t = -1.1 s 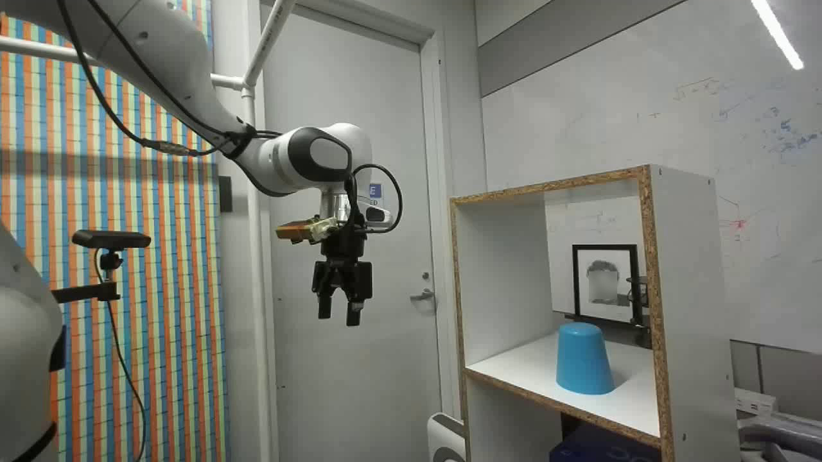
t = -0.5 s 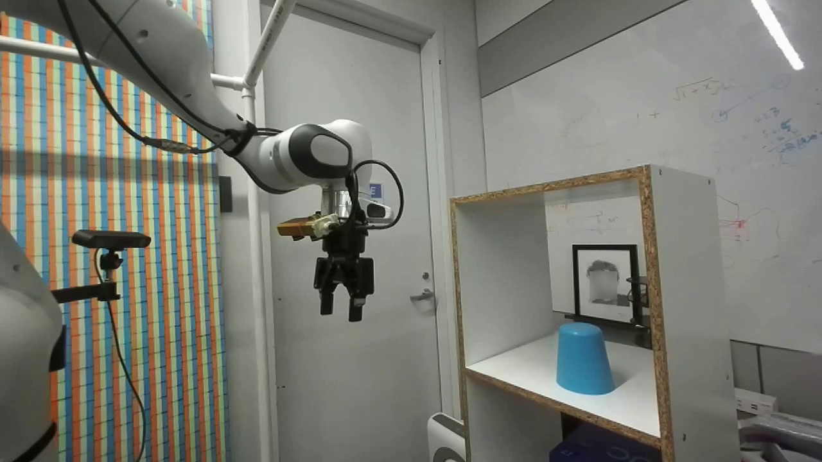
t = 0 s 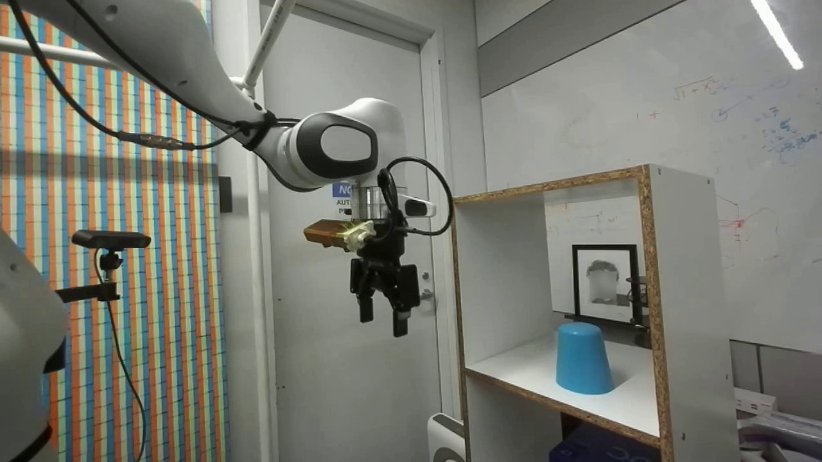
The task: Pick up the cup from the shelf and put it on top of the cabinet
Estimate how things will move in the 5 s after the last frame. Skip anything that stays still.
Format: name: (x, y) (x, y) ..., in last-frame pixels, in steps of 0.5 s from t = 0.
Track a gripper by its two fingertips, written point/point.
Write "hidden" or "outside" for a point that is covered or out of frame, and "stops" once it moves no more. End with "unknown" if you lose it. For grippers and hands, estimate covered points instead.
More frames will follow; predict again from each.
blue plastic cup: (583, 359) (583, 359) (583, 359) (583, 359) (583, 359) (577, 353) (532, 321) (486, 288) (474, 245) (512, 186) (542, 145)
gripper: (400, 334)/(368, 322) (501, 322)/(457, 311) (557, 324)/(511, 317) (572, 357)/(527, 346) (594, 349)/(547, 338) (596, 351)/(559, 339) (588, 354)/(555, 341) (510, 312)/(484, 299) (460, 229)/(436, 225) (517, 134)/(490, 139) (565, 149)/(536, 151)

